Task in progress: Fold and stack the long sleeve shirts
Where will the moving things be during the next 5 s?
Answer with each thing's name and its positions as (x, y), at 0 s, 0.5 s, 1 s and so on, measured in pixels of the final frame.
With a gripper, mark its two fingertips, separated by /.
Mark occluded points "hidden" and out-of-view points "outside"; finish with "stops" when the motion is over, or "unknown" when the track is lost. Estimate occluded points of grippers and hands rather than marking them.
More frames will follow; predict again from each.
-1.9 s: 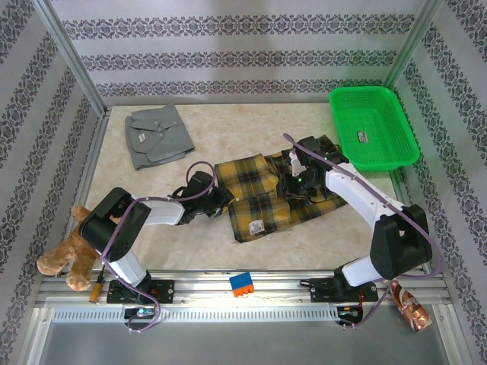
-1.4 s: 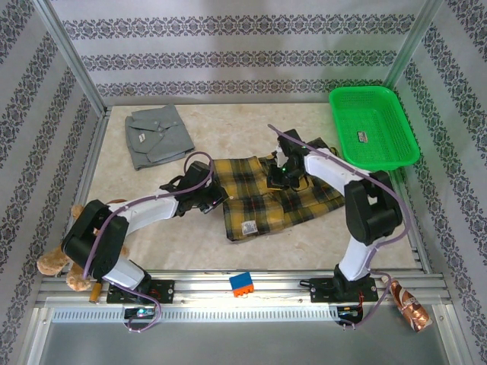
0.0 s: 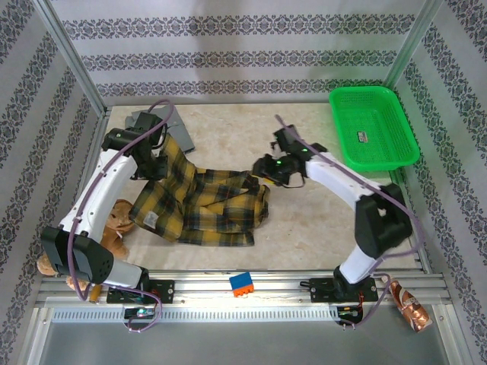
yellow and black plaid shirt: (198, 199) (207, 208) (214, 211) (219, 209) (225, 207) (225, 205) (226, 206) (231, 206) stops
robot's left gripper: (154, 175)/(155, 175) (187, 183)/(188, 184) (217, 195)/(218, 195) (236, 196)/(245, 197) (239, 170)/(252, 164) (190, 211)/(203, 203) (202, 217)/(216, 211) (208, 218)/(223, 211) (207, 179)/(212, 176) (219, 181)/(223, 178) (215, 161)/(229, 153)
robot's right gripper: (253, 175)/(263, 180) (280, 201)/(291, 206) (276, 211)/(286, 216) (275, 213)/(285, 218) (277, 199)/(293, 207) (247, 207)/(264, 207) (249, 208)/(269, 207) (257, 198)/(277, 197) (233, 209)/(238, 210) (243, 229)/(244, 229) (246, 210)/(261, 213)

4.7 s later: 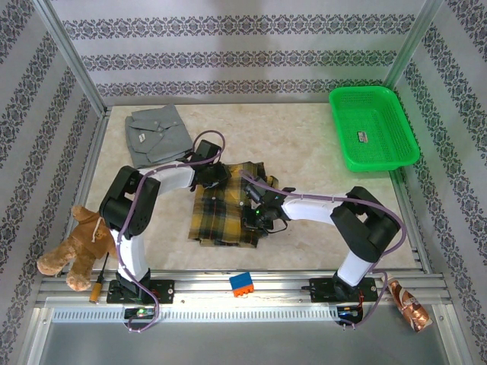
yellow and black plaid shirt: (231, 205) (232, 204) (234, 204) (234, 204) (235, 202) (279, 168) (275, 171) (250, 192) (244, 199) (241, 203) (241, 203)
robot's left gripper: (221, 179)/(227, 176) (202, 150)/(222, 140) (165, 181)/(188, 174) (157, 195)/(182, 188) (155, 195)/(181, 187) (144, 180)/(173, 173) (146, 177)/(173, 170) (140, 195)/(165, 185) (155, 213)/(174, 198) (201, 226)/(219, 209) (187, 192)/(197, 178)
robot's right gripper: (244, 227)/(246, 227) (258, 184)/(281, 187) (258, 191)/(278, 189) (249, 197)/(268, 194) (253, 197)/(258, 195) (289, 169)/(290, 169) (264, 169)/(264, 168) (220, 216)/(229, 209) (202, 211)/(224, 205) (254, 210)/(277, 208) (244, 232)/(261, 227)

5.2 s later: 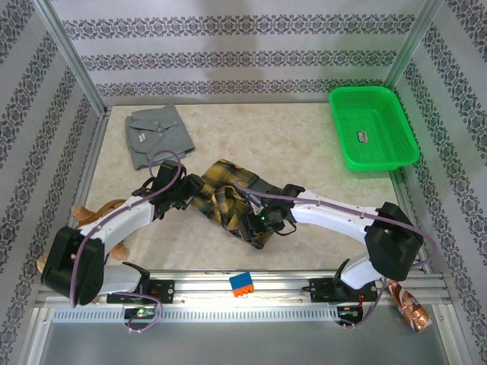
yellow and black plaid shirt: (240, 203) (240, 202) (245, 205) (244, 206) (245, 207) (246, 207) (248, 207) (256, 202) (261, 190) (230, 163) (203, 137)
robot's left gripper: (192, 195)/(201, 184) (196, 192)/(200, 188) (193, 199)/(197, 196) (185, 191)/(199, 179) (204, 226)/(217, 211) (217, 230)/(228, 214) (217, 230)/(226, 220) (226, 223)/(232, 218) (232, 191)/(233, 190) (218, 150)/(219, 150) (190, 120)/(191, 120)
robot's right gripper: (246, 234)/(263, 229) (256, 232)/(258, 232) (264, 237)/(265, 237) (259, 243)/(273, 241) (266, 234)/(289, 230) (269, 233)/(292, 229) (270, 236)/(292, 232) (270, 238)/(291, 233) (276, 241)/(297, 237) (269, 234)/(292, 229) (261, 226)/(286, 221)

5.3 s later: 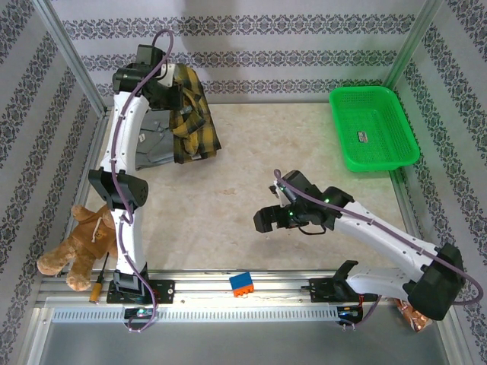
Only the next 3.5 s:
yellow and black plaid shirt: (192, 119) (181, 122) (172, 129) (166, 131) (160, 133) stops
robot's left gripper: (178, 104)/(179, 104) (165, 106)/(166, 105) (150, 112)/(151, 111) (133, 126)/(137, 125) (119, 113)/(141, 103) (123, 125)/(150, 118) (139, 189)/(166, 187) (146, 181)/(171, 182)
robot's right gripper: (258, 224)/(283, 220) (252, 221)/(277, 216) (247, 218)/(271, 213) (241, 218)/(266, 216) (246, 217)/(272, 215) (298, 191)/(326, 188) (329, 182)/(357, 188) (323, 179)/(349, 182)

